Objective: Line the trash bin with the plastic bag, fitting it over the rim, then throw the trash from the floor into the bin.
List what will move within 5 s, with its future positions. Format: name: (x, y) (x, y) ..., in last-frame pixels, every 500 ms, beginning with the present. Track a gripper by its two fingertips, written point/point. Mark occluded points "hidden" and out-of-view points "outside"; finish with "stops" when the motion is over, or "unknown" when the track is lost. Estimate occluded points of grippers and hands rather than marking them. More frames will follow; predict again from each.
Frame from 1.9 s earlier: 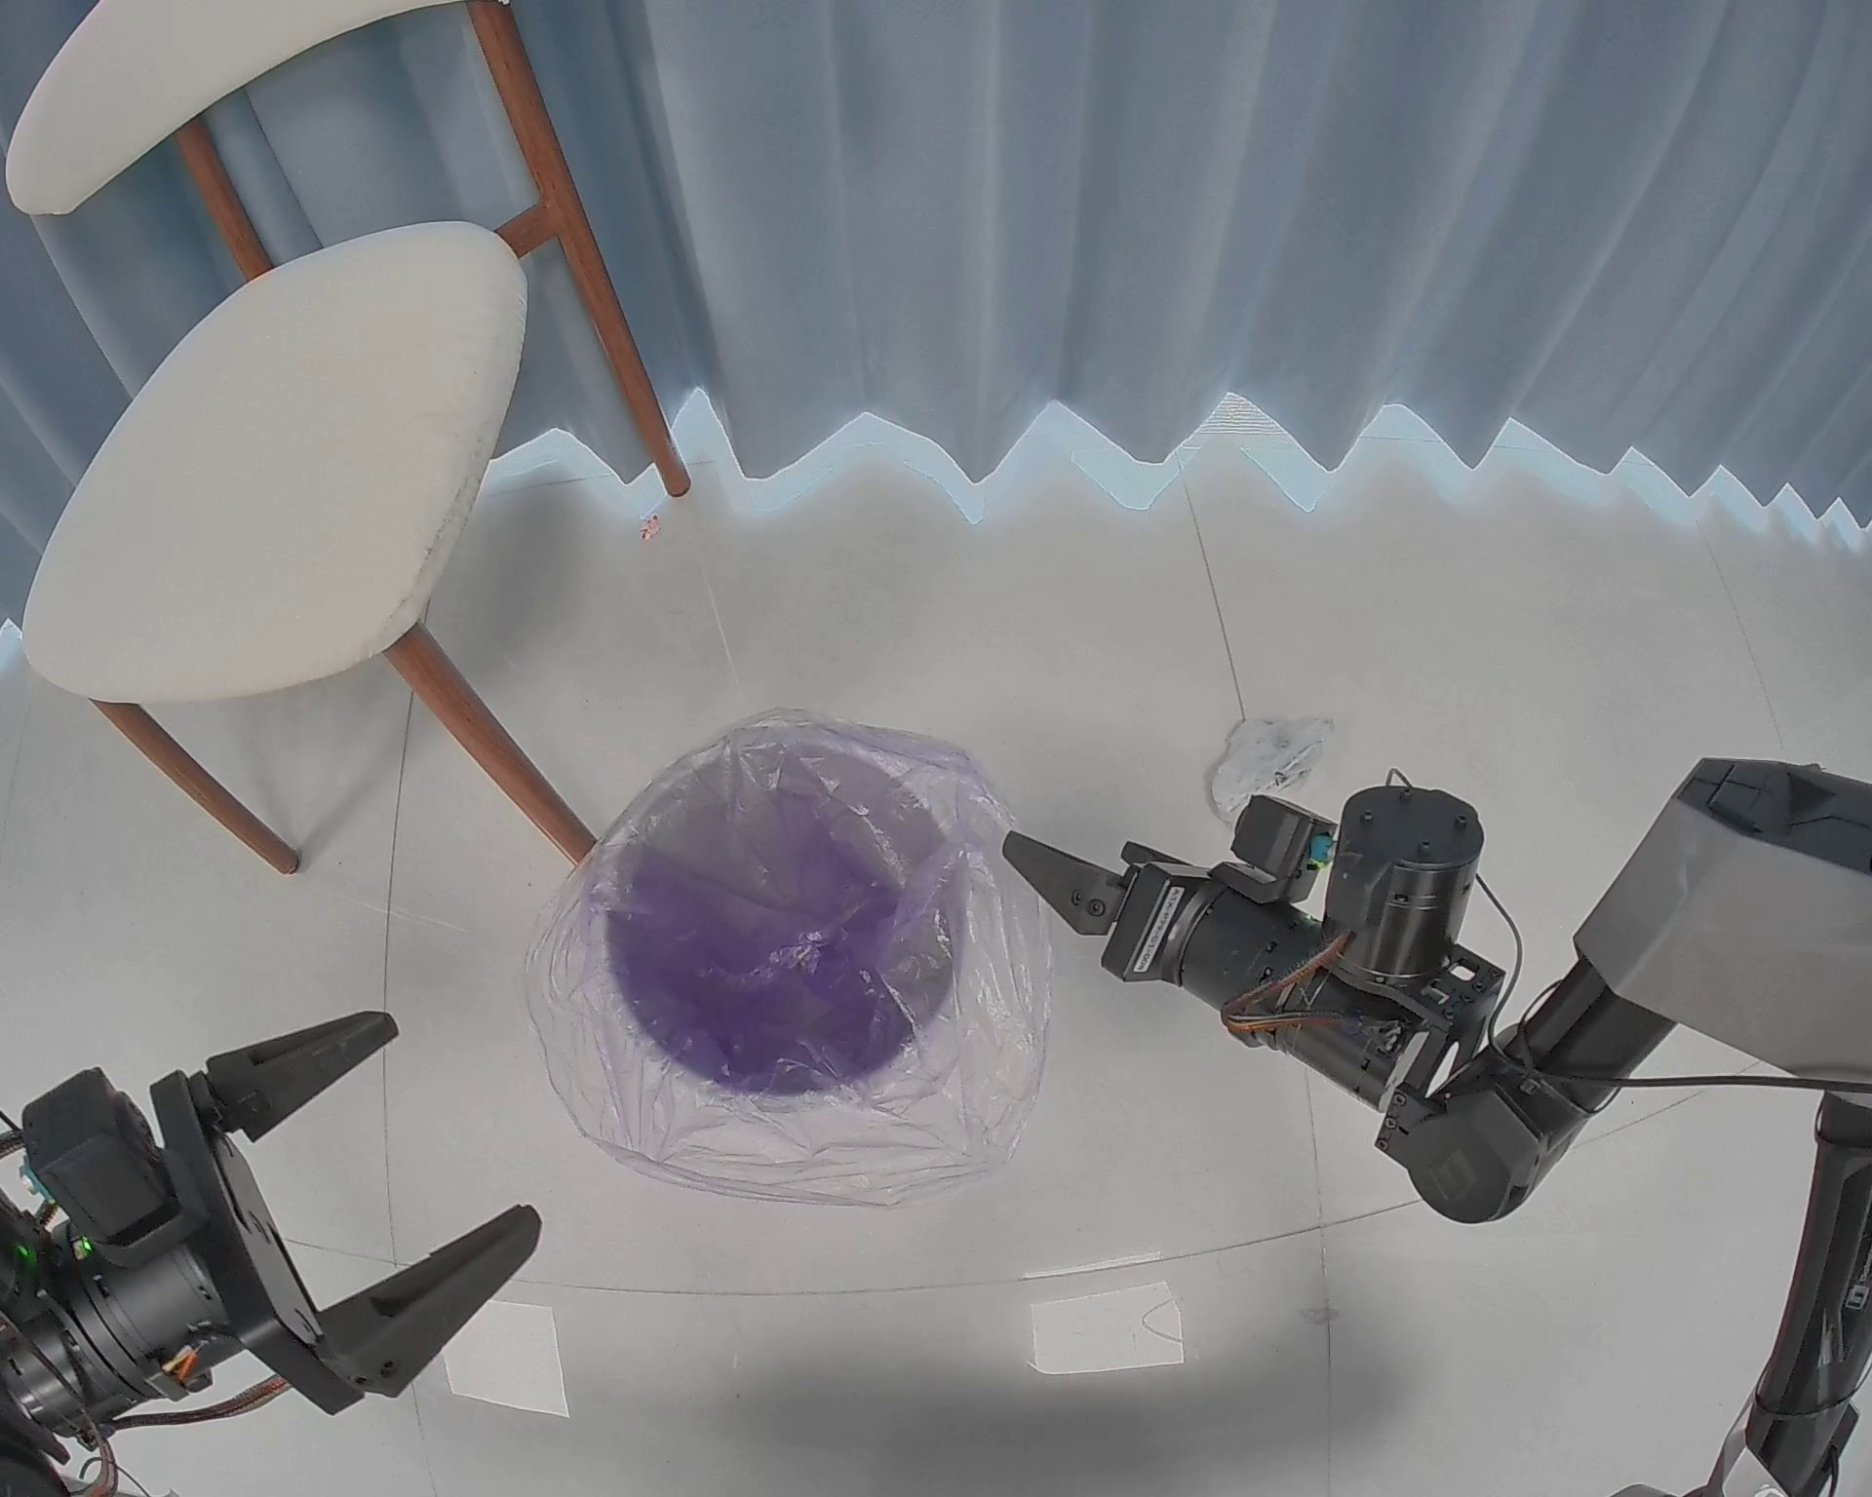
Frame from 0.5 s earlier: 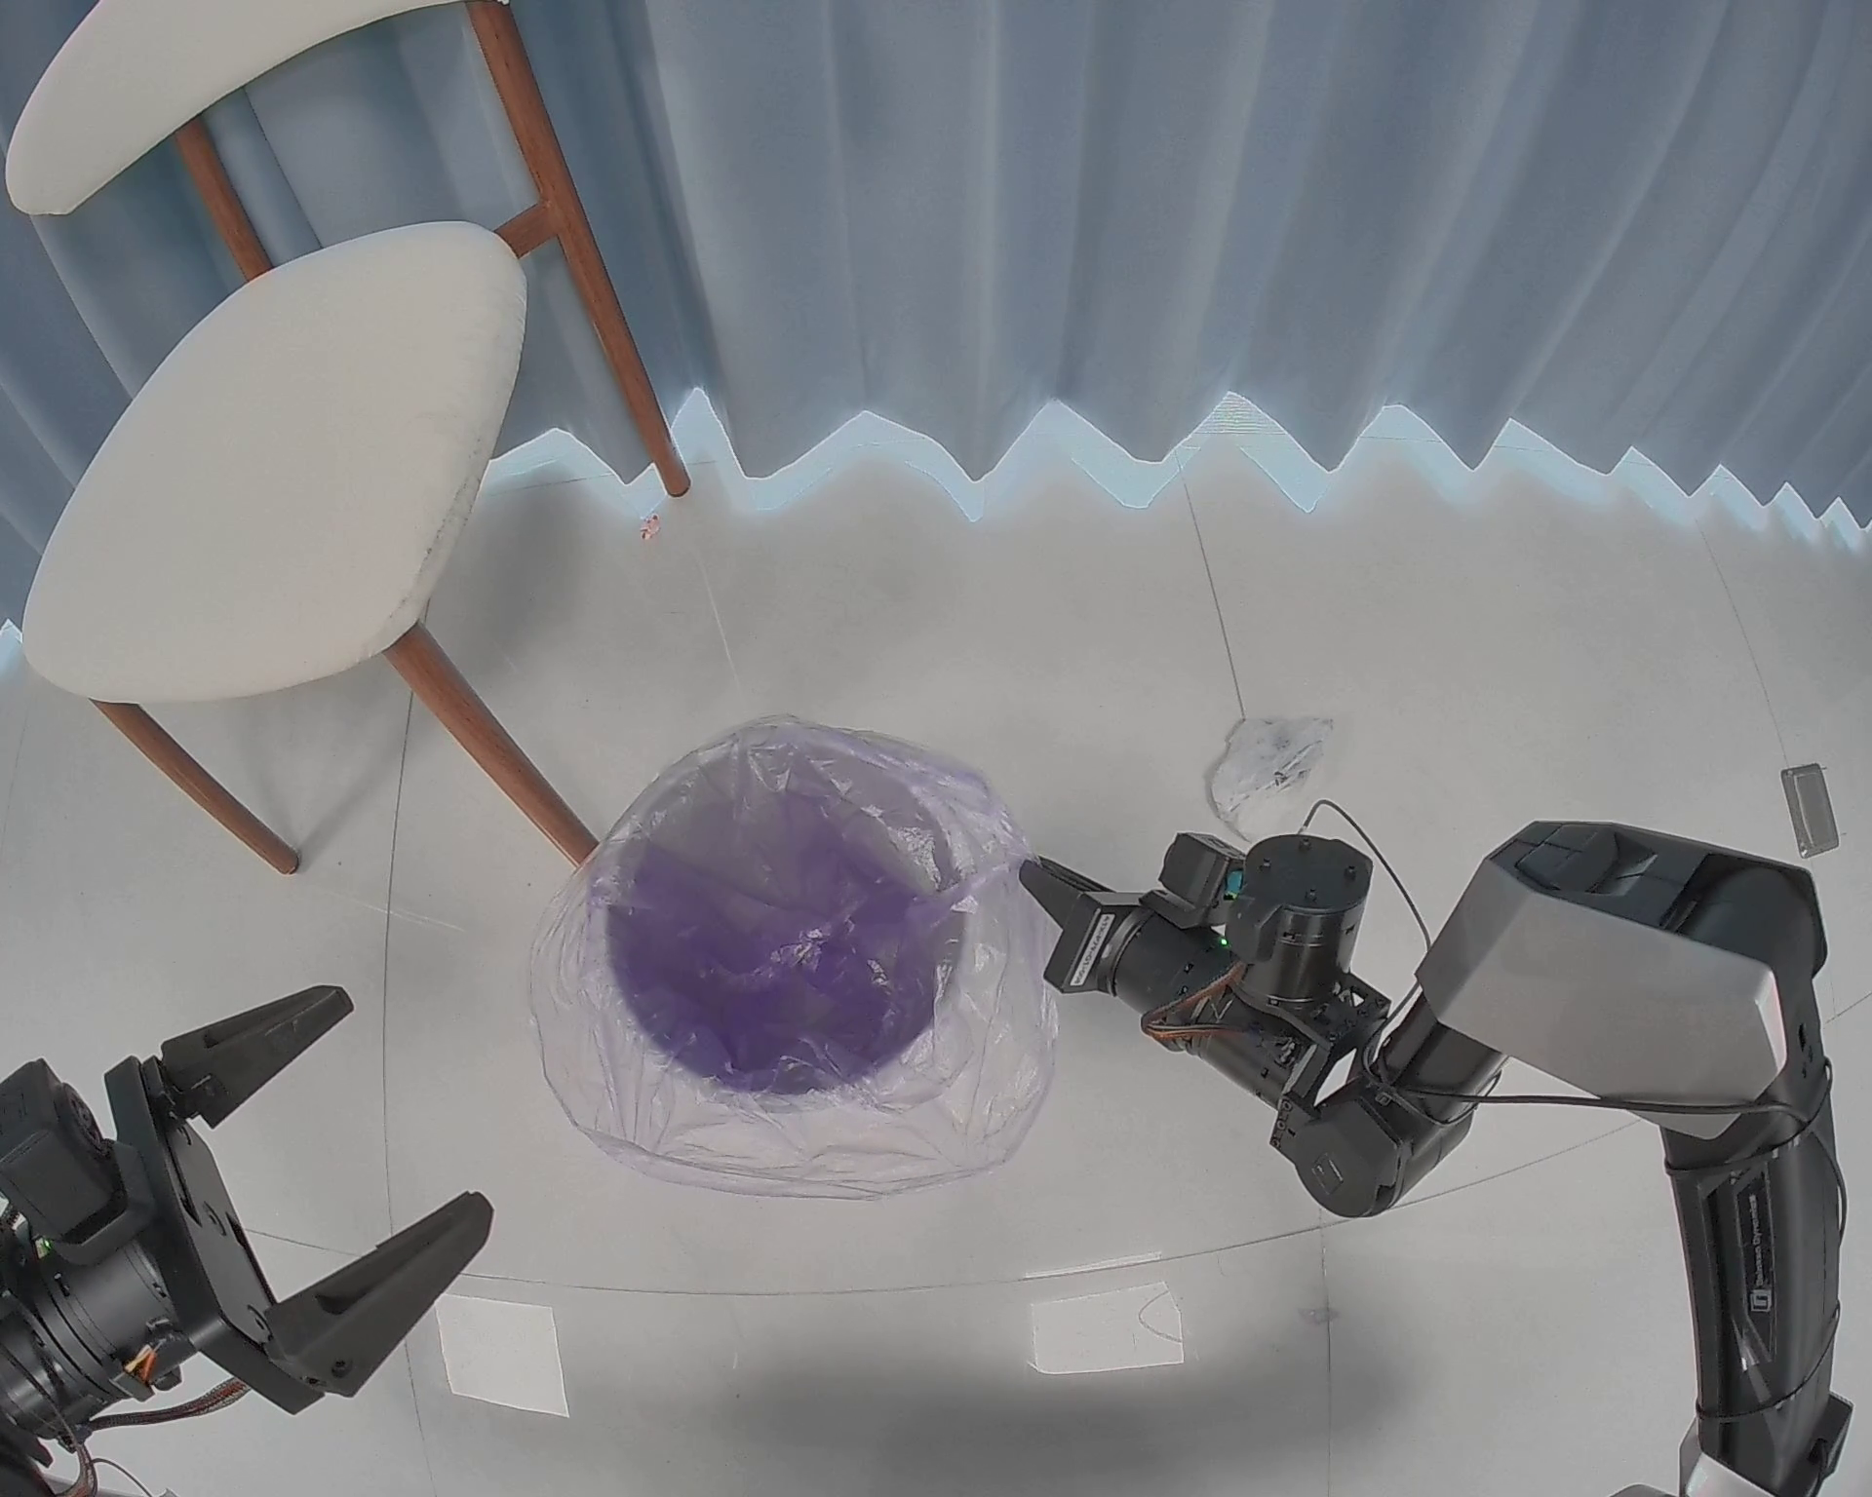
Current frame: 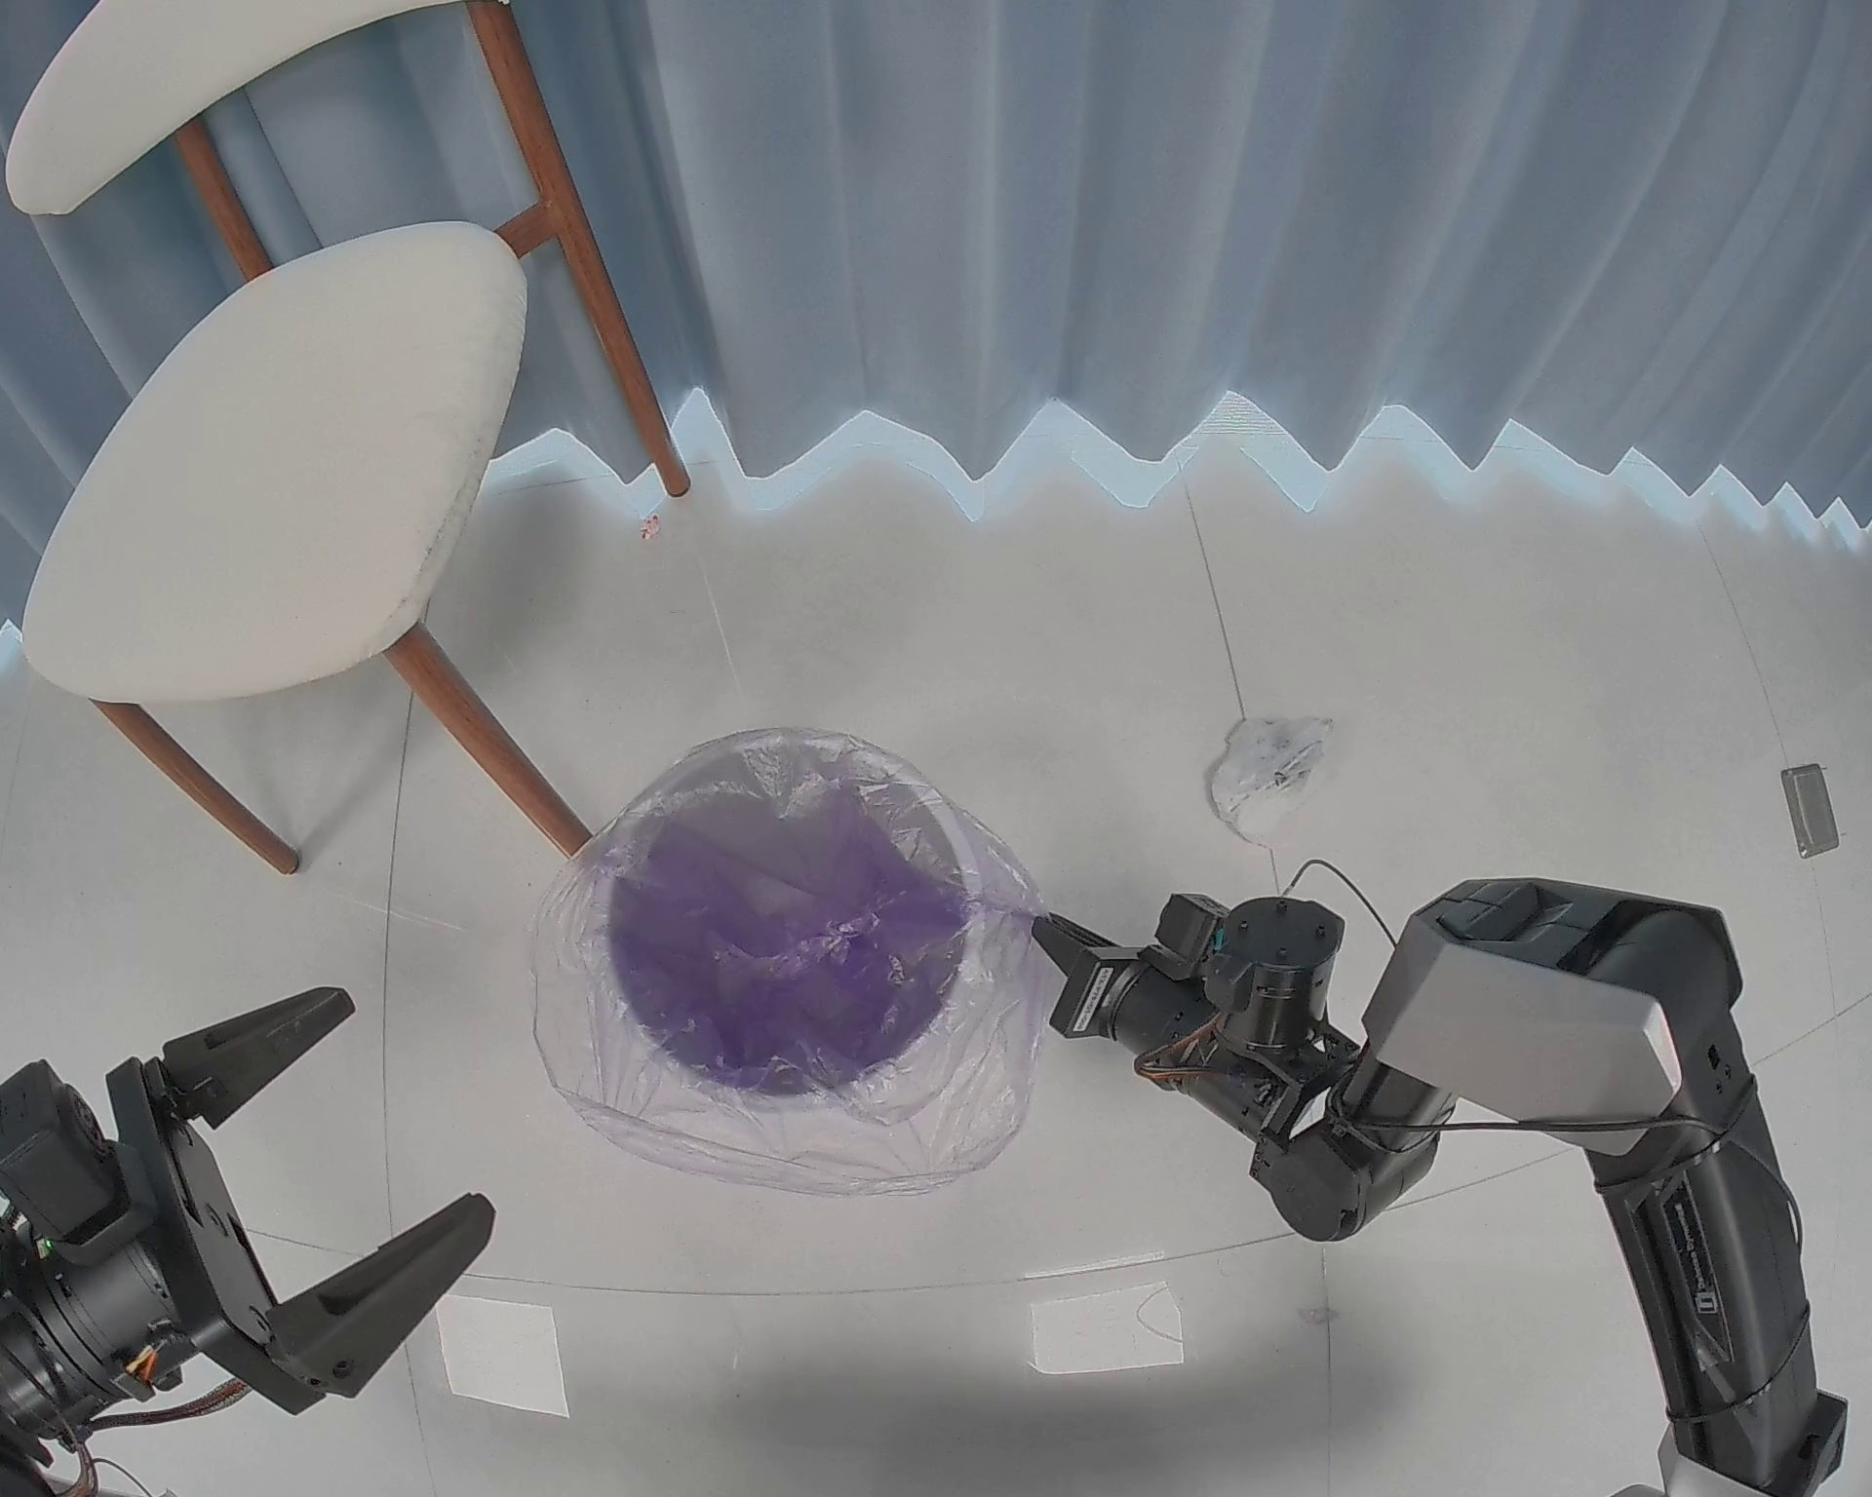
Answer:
robot's left gripper: (344, 1004)/(475, 1206) (343, 995)/(474, 1193) (362, 973)/(486, 1142) (437, 1017)/(564, 1127) (521, 1083)/(644, 1136) (565, 1118)/(681, 1125) (592, 1088)/(704, 1077) (624, 1151)/(737, 1141) (613, 1165)/(725, 1146) (603, 1170)/(712, 1144) (593, 1172)/(696, 1138)
robot's right gripper: (1043, 933)/(1048, 933) (1037, 953)/(1046, 954) (1061, 954)/(1156, 974) (1273, 881)/(1359, 900) (1334, 839)/(1423, 834) (1346, 819)/(1432, 813) (1334, 832)/(1421, 821) (1310, 871)/(1400, 852) (1298, 894)/(1392, 866) (1264, 947)/(1364, 903) (1255, 963)/(1359, 912)

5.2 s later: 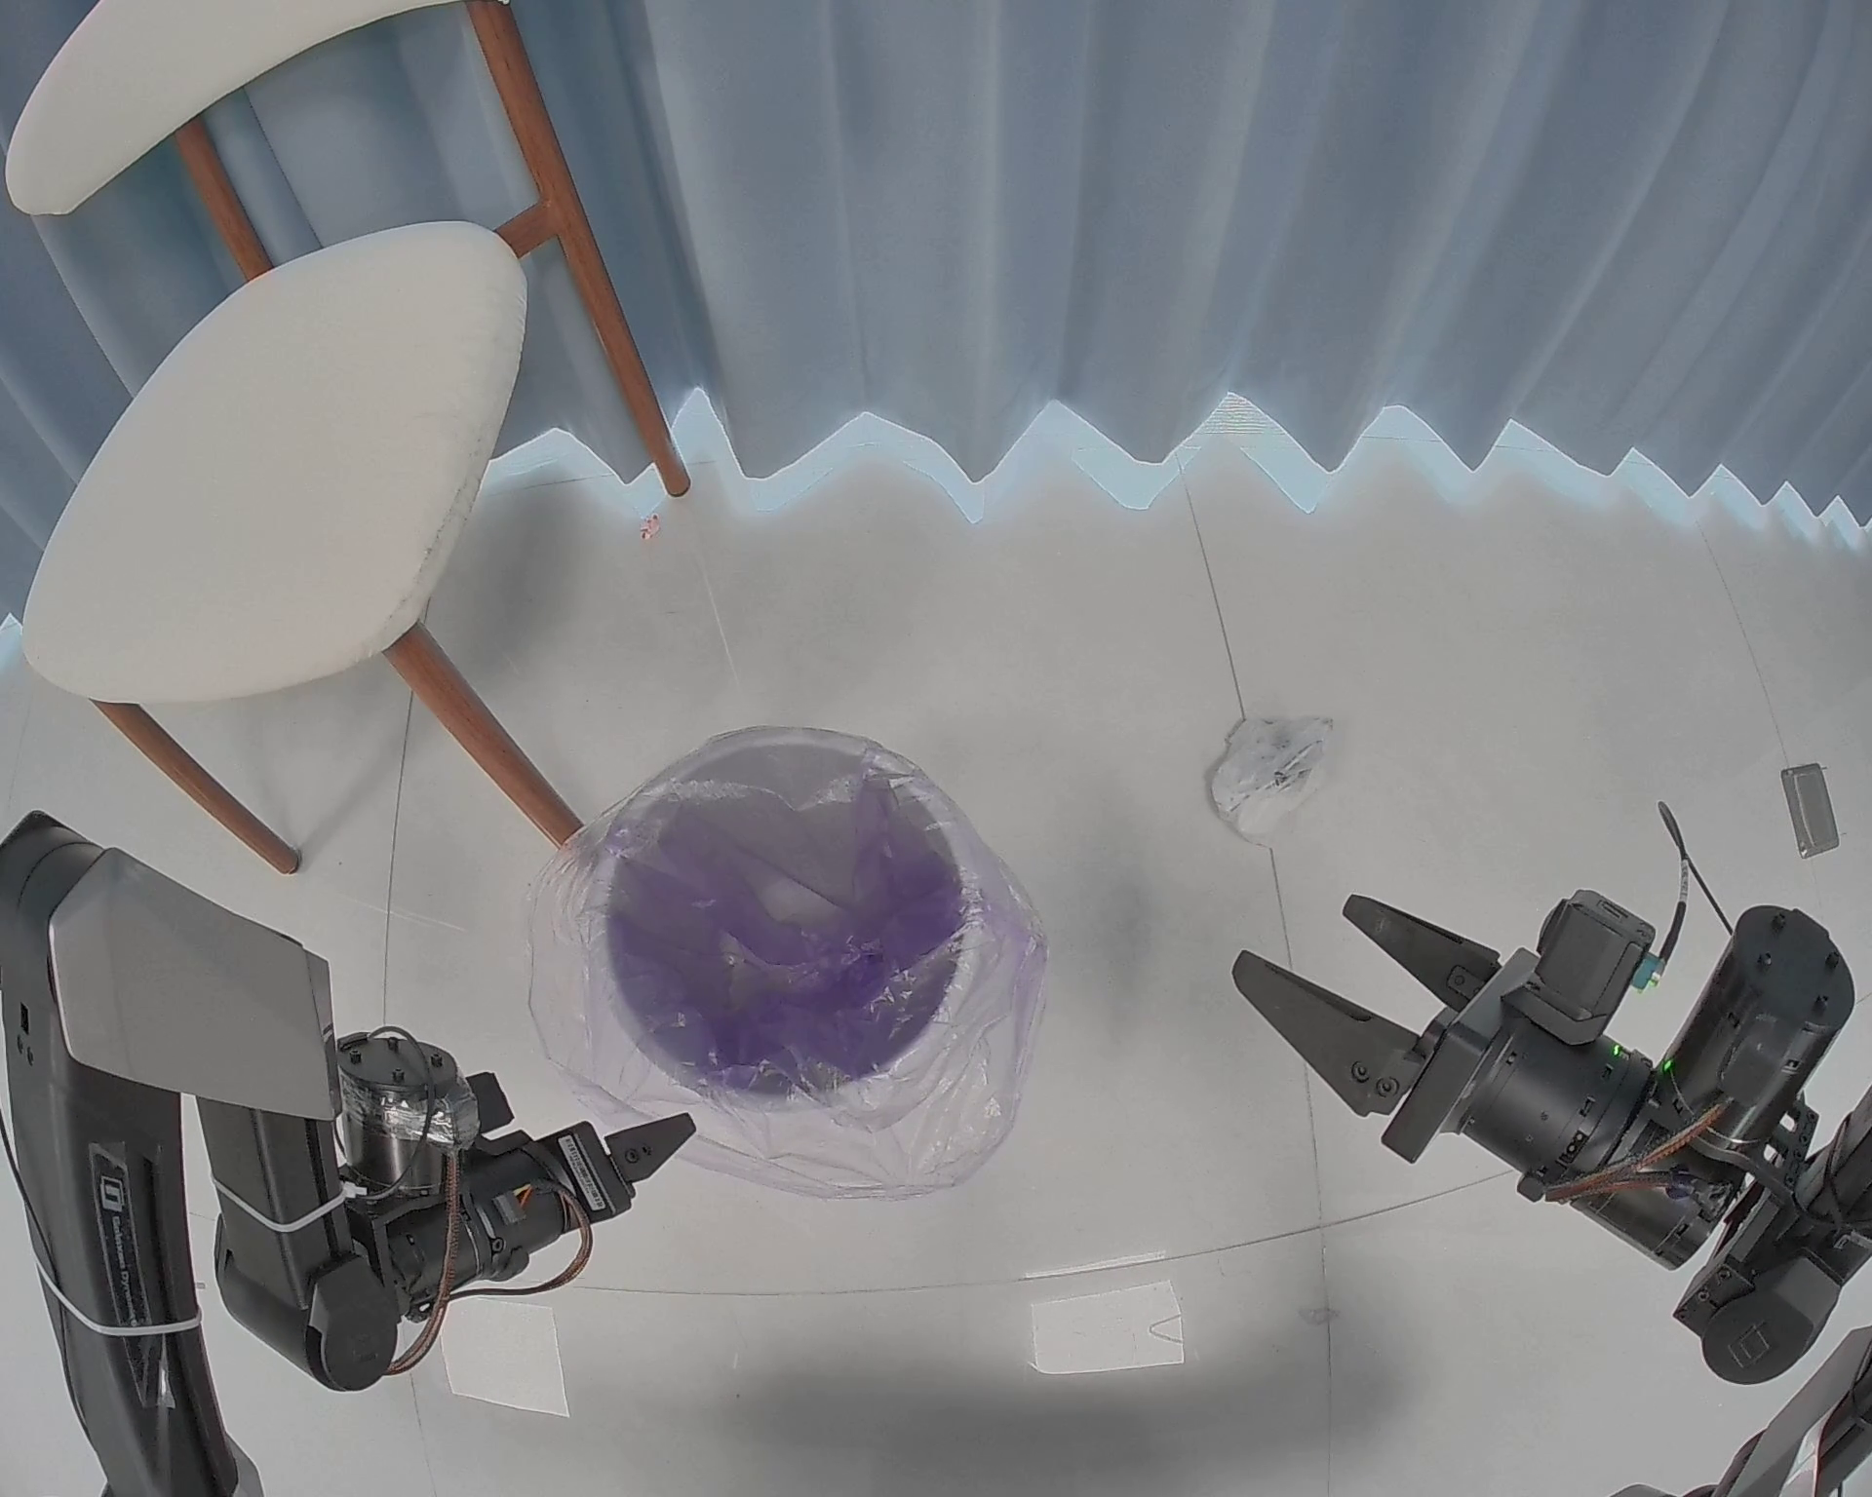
translucent purple plastic bag: (787, 962) (787, 962) (793, 962) (796, 961) (796, 959) (795, 958) (794, 952) (793, 947) (793, 944) (799, 941) (687, 944)
crumpled white trash: (1267, 775) (1267, 775) (1267, 775) (1267, 775) (1267, 775) (1267, 775) (1267, 775) (1267, 775) (1267, 775) (1275, 778) (1190, 781)
robot's left gripper: (585, 1164)/(685, 1127) (583, 1150)/(679, 1109) (636, 1136)/(641, 1134) (644, 1147)/(649, 1144) (637, 1157)/(662, 1147) (594, 1149)/(687, 1109) (556, 998)/(648, 954) (470, 874)/(542, 839) (487, 870)/(556, 848) (435, 790)/(489, 763) (422, 793)/(469, 776)
robot's right gripper: (1250, 975)/(1355, 921) (1235, 1003)/(1340, 942) (1233, 1006)/(1338, 945) (1222, 1021)/(1330, 960) (1220, 1028)/(1329, 965) (1220, 1030)/(1328, 967) (1216, 1053)/(1327, 984) (1204, 1083)/(1317, 1010) (1201, 1095)/(1314, 1022) (1200, 1106)/(1313, 1032) (1195, 1121)/(1308, 1047)

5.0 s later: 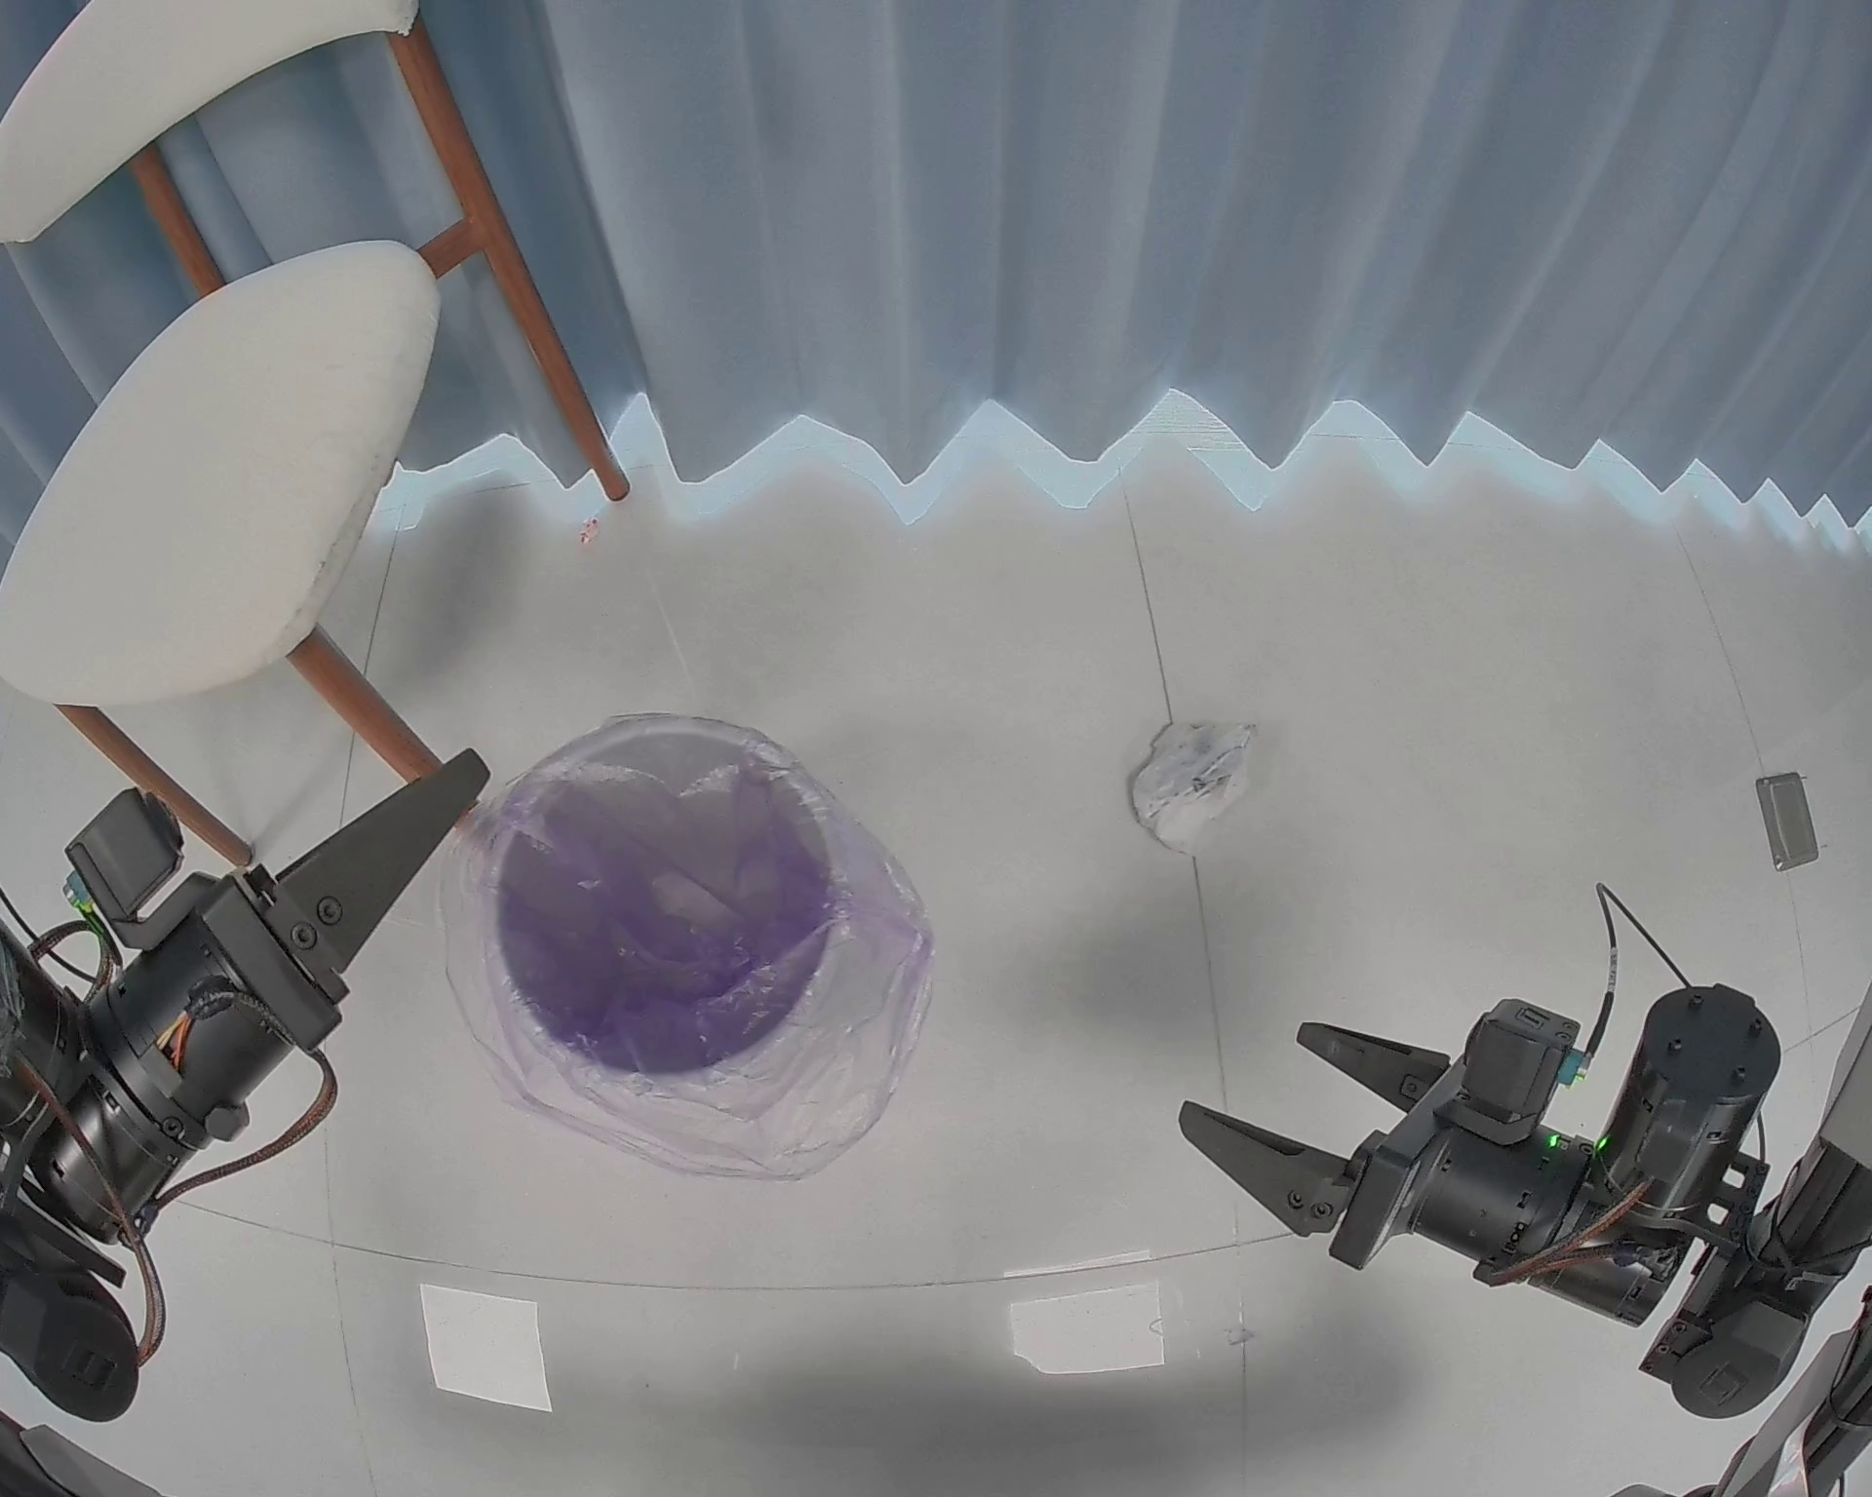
translucent purple plastic bag: (687, 944) (626, 962) (616, 1040) (611, 1073) (611, 1073) (582, 1072) (550, 1072) (535, 1083) stops
crumpled white trash: (1190, 781) (1135, 795) (1140, 859) (1144, 886) (1144, 886) (1116, 884) (1086, 885) (1073, 893) stops
robot's left gripper: (422, 793)/(469, 776) (411, 867)/(468, 915) (413, 873)/(483, 932) (367, 746)/(418, 767) (337, 711)/(383, 718) (352, 719)/(368, 706) (331, 706)/(340, 693) (331, 723)/(343, 711) (314, 712)/(330, 693) (323, 722)/(342, 703) (323, 723)/(343, 705)
robot's right gripper: (1195, 1121)/(1308, 1047) (1195, 1161)/(1308, 1085) (1191, 1181)/(1302, 1122) (1119, 1113)/(1234, 1092) (1195, 1012)/(1305, 1018) (1218, 942)/(1322, 961) (1174, 951)/(1280, 968) (1125, 939)/(1229, 956) (1080, 931)/(1181, 953) (1063, 855)/(1147, 914) (1051, 842)/(1131, 905)

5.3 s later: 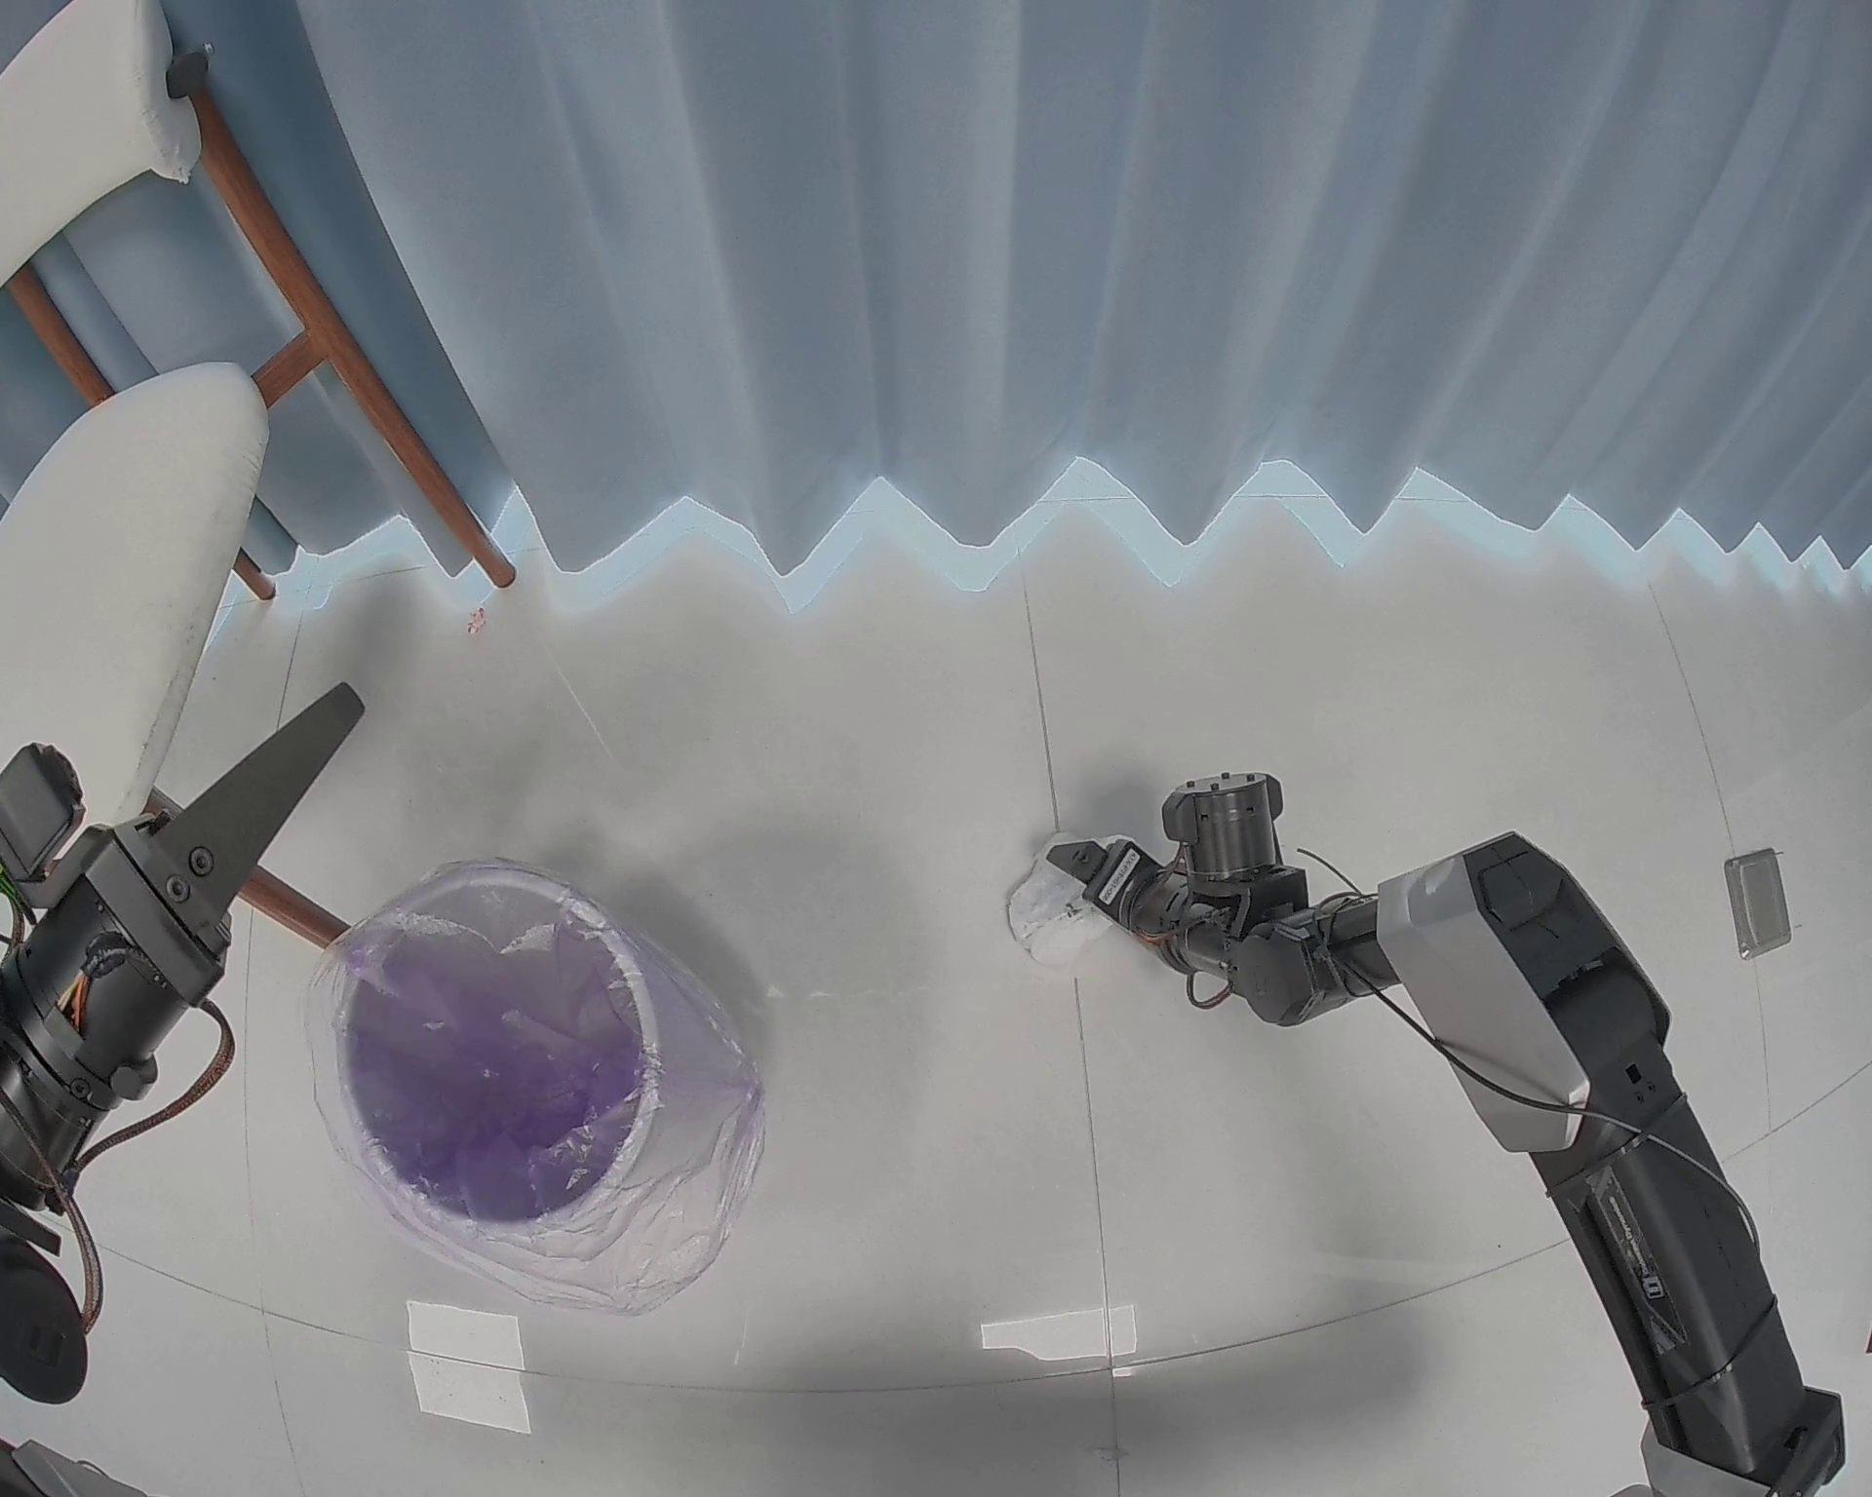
translucent purple plastic bag: (532, 1085) (532, 1085) (532, 1085) (532, 1085) (532, 1085) (532, 1085) (551, 1086) (599, 1090) (646, 1094) (783, 1100) (904, 1106)
crumpled white trash: (1071, 898) (1087, 904) (1091, 863) (1100, 880) (1155, 903) (1229, 944) (1263, 974) (1238, 990) (1214, 1006) (1142, 1053) (982, 1085)
robot's left gripper: (323, 723)/(344, 706) (323, 720)/(343, 701) (322, 722)/(343, 705) (330, 737)/(349, 727) (334, 756)/(359, 764) (367, 827)/(404, 867) (421, 896)/(462, 956) (445, 927)/(491, 993) (447, 930)/(493, 1001) (448, 934)/(507, 1031) (456, 940)/(515, 1061)
robot's right gripper: (1060, 863)/(1141, 926) (1100, 929)/(1112, 938) (1100, 879)/(1109, 887) (1112, 896)/(1123, 904) (1161, 938)/(1174, 941) (1255, 1059)/(1266, 1050) (1264, 969)/(1278, 963) (1233, 1020)/(1248, 1013) (1223, 1038)/(1238, 1031) (1164, 1093)/(1179, 1084) (980, 1112)/(996, 1105)

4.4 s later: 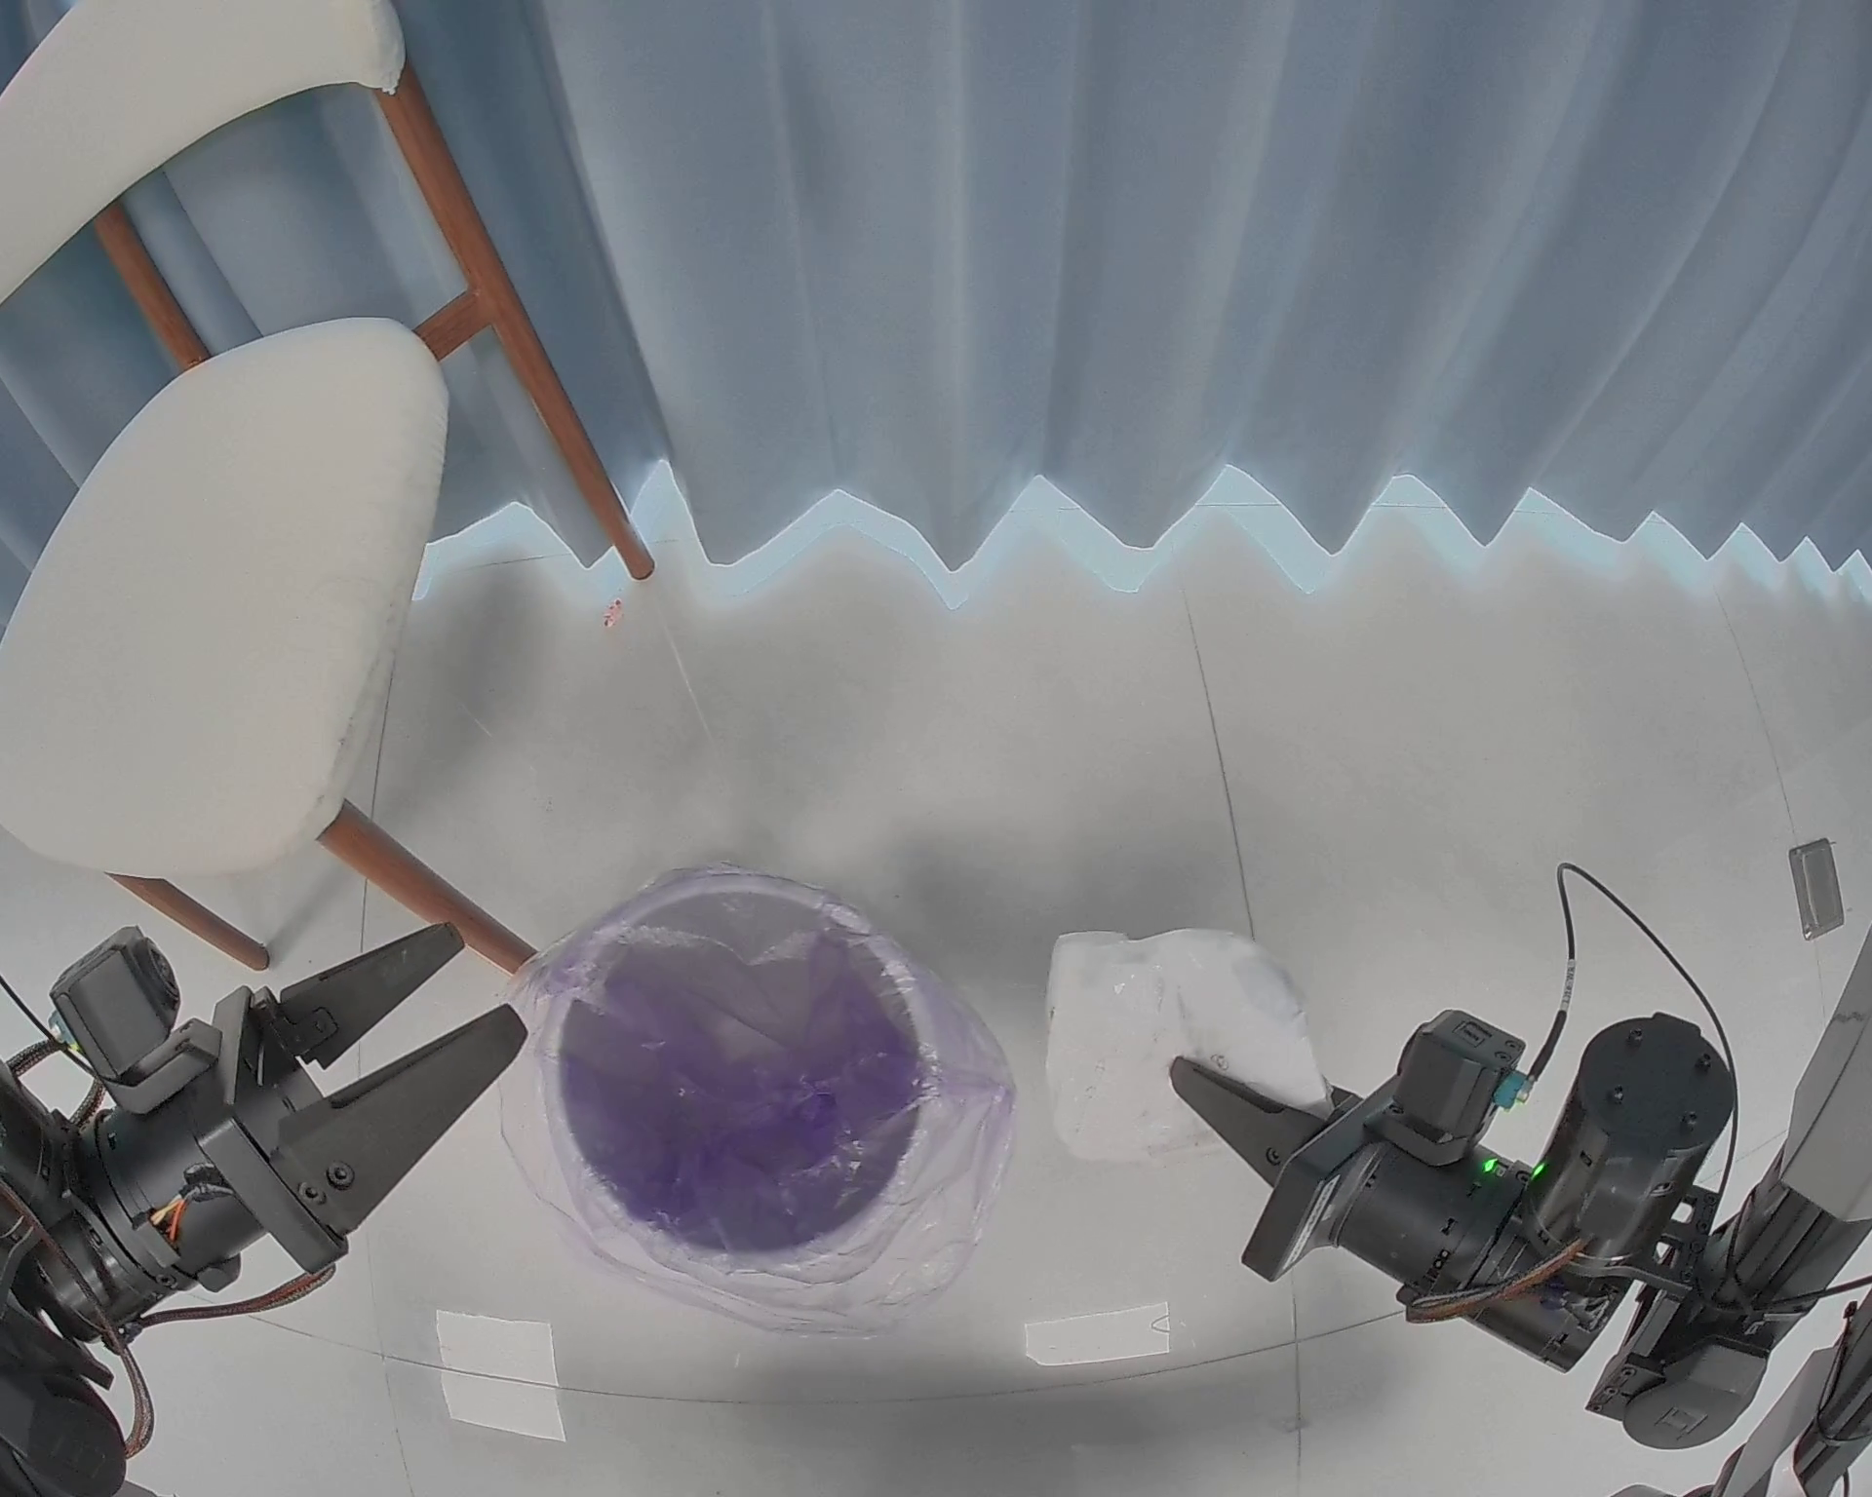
translucent purple plastic bag: (755, 1099) (898, 1102) (930, 1123) (926, 1119) stops
crumpled white trash: (1179, 1047) (994, 1076) (930, 1123) (918, 1121) (905, 1119) stops
robot's left gripper: (450, 936)/(505, 1027) (453, 937)/(513, 1052) (459, 944)/(513, 1078) (456, 942)/(510, 1078) (425, 918)/(470, 1067) (264, 982)/(316, 1134) (173, 1216)/(282, 1356) (91, 1255)/(223, 1324) (96, 1262)/(231, 1338) stops
robot's right gripper: (1183, 1079)/(1199, 1071) (1005, 1101)/(1021, 1093) (948, 1142)/(964, 1136) (945, 1150)/(988, 1133) (967, 1095)/(1114, 1043) (1432, 933)/(1544, 907) (1679, 1080)/(1776, 1041) (1761, 1234)/(1861, 1188) stops

